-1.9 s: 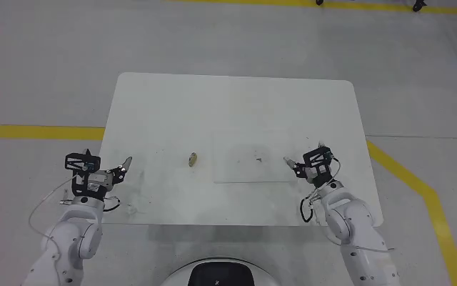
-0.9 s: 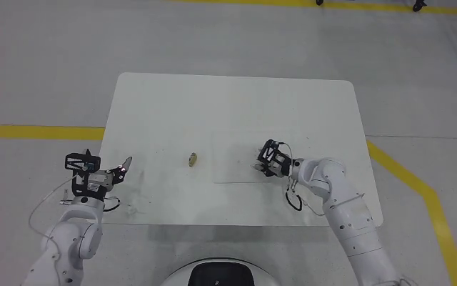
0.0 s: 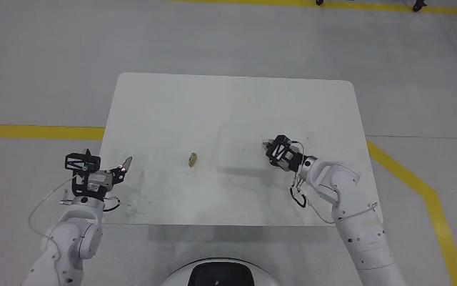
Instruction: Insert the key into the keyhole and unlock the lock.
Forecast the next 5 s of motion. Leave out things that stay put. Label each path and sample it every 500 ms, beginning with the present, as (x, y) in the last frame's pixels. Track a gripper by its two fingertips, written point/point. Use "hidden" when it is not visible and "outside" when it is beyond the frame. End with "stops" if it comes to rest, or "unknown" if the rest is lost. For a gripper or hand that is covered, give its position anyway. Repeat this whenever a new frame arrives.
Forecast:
small silver key: (266, 145) (270, 142) (271, 138) (259, 135) (247, 132) (236, 131) (228, 129) (220, 129) (214, 133) stops
left gripper: (88, 149)/(131, 157) (88, 149)/(131, 157) (88, 149)/(131, 157) (88, 148)/(131, 157) (114, 153)/(152, 168) (157, 162)/(183, 184) (191, 152)/(199, 167) (208, 145)/(218, 152) (204, 139)/(211, 142) (206, 139)/(212, 141) (208, 138)/(213, 139)
right gripper: (264, 145)/(265, 142) (268, 142)/(270, 138) (269, 139)/(271, 135) (259, 135)/(261, 131) (247, 130)/(249, 127) (235, 129)/(237, 126) (228, 125)/(231, 124) (221, 124)/(222, 124) (215, 128)/(216, 127) stops

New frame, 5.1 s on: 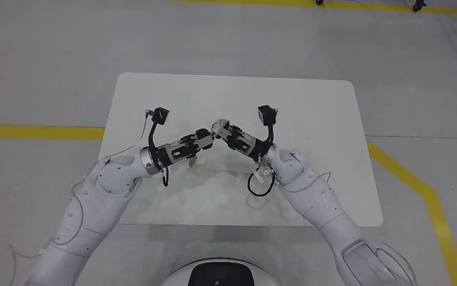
small silver key: (214, 134) (212, 134) (210, 134) (209, 136) (210, 137) (209, 136) (207, 135) (207, 136) (215, 130) (232, 120) (242, 119)
left gripper: (208, 138)/(213, 139) (207, 137)/(210, 136) (203, 134)/(205, 132) (203, 136)/(205, 134) (204, 137)/(206, 136) (203, 136)/(205, 134) (201, 135)/(202, 133) (201, 135)/(203, 134) (192, 137)/(199, 139) (176, 142)/(197, 155) (176, 150)/(203, 171)
right gripper: (214, 128)/(216, 128) (212, 129)/(214, 129) (212, 132)/(214, 131) (211, 133)/(213, 133) (209, 134)/(211, 133) (210, 133)/(212, 132) (210, 135)/(212, 133) (209, 137)/(212, 135) (217, 133)/(219, 131) (233, 123)/(236, 122) (243, 122)/(246, 120)

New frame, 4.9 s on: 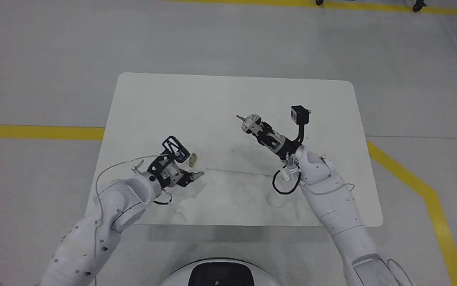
small silver key: (242, 119) (242, 119) (242, 119) (242, 119) (242, 119) (242, 119) (244, 115) (247, 102) (224, 116) (218, 119) (228, 107)
brass padlock: (193, 159) (193, 159) (193, 159) (189, 159) (190, 157) (201, 170) (196, 163) (211, 137) (218, 116) (221, 113) (218, 112)
left gripper: (174, 149)/(204, 173) (186, 153)/(200, 161) (191, 157)/(195, 159) (187, 157)/(191, 159) (187, 154)/(191, 156) (199, 166)/(201, 167) (193, 158)/(195, 159) (206, 133)/(208, 131) (213, 114)/(216, 112) stops
right gripper: (243, 122)/(246, 120) (243, 122)/(246, 120) (243, 122)/(246, 120) (243, 122)/(246, 120) (243, 122)/(246, 120) (243, 122)/(246, 120) (245, 118)/(248, 116) (249, 106)/(251, 104) (227, 120)/(229, 119) (221, 122)/(223, 122) (230, 111)/(232, 110)

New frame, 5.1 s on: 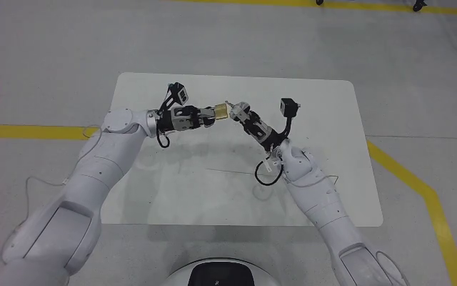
small silver key: (231, 104) (245, 92) (224, 104) (214, 119) (232, 109) (241, 104) (240, 115) (238, 132) (242, 138) (252, 137) (252, 140)
brass padlock: (218, 112) (223, 127) (220, 132) (208, 132) (204, 127) (203, 129) (213, 127) (226, 125) (231, 131) (232, 137) (235, 139)
left gripper: (214, 115)/(215, 112) (218, 129)/(219, 127) (215, 133)/(216, 131) (210, 127)/(211, 124) (207, 122)/(208, 120) (207, 124)/(208, 121) (216, 122)/(218, 120) (228, 121)/(230, 119) (231, 128)/(234, 126) (232, 134)/(234, 132) (234, 136)/(236, 134)
right gripper: (233, 108)/(235, 107) (247, 96)/(249, 94) (226, 108)/(228, 107) (218, 122)/(220, 120) (235, 113)/(237, 111) (244, 109)/(246, 106) (243, 119)/(246, 117) (241, 136)/(243, 133) (245, 142)/(247, 139) (254, 140)/(256, 137) (255, 144)/(256, 141)

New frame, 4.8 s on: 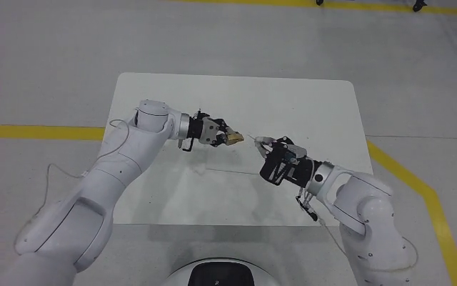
small silver key: (252, 138) (252, 144) (253, 149) (253, 155) (253, 154) (253, 154) (252, 154) (252, 154) (252, 153) (250, 140) (245, 129)
brass padlock: (233, 137) (237, 141) (241, 145) (244, 149) (243, 149) (244, 149) (245, 150) (245, 150) (246, 149) (246, 134) (241, 120)
left gripper: (233, 134)/(235, 132) (236, 139)/(238, 137) (238, 143)/(241, 141) (241, 148)/(243, 145) (241, 147)/(243, 144) (241, 148)/(244, 145) (242, 148)/(245, 146) (243, 149)/(246, 146) (243, 148)/(246, 146) (245, 131)/(247, 128) (241, 116)/(242, 113)
right gripper: (255, 142)/(256, 139) (254, 147)/(256, 144) (254, 152)/(255, 149) (253, 157)/(255, 154) (253, 156)/(255, 153) (253, 155)/(255, 152) (253, 155)/(254, 152) (252, 155)/(253, 152) (252, 154)/(253, 152) (242, 160)/(252, 132) (245, 162)/(252, 142)

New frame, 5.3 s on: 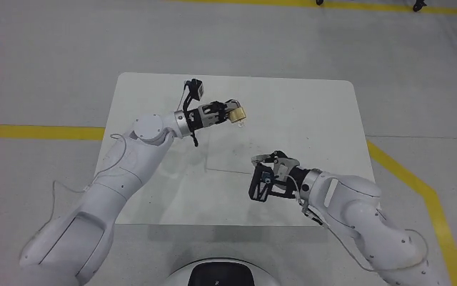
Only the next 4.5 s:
small silver key: (241, 124) (247, 132) (249, 136) (248, 131) (246, 121) (248, 126) (252, 129) (252, 129) (252, 128) (253, 124)
brass padlock: (236, 112) (243, 121) (245, 124) (243, 119) (239, 111) (241, 117) (245, 120) (246, 121) (246, 119) (246, 117)
left gripper: (236, 108)/(237, 105) (243, 116)/(244, 113) (245, 119)/(247, 116) (242, 115)/(244, 112) (236, 107)/(238, 104) (239, 113)/(241, 111) (242, 116)/(243, 114) (243, 116)/(244, 114) (243, 115)/(245, 113) (242, 112)/(243, 110)
right gripper: (251, 163)/(252, 159) (247, 149)/(246, 145) (249, 144)/(249, 140) (253, 147)/(257, 133) (257, 151)/(269, 120) (251, 145)/(265, 117) (252, 137)/(256, 124) (250, 135)/(252, 129) (251, 131)/(253, 128) (252, 127)/(254, 123)

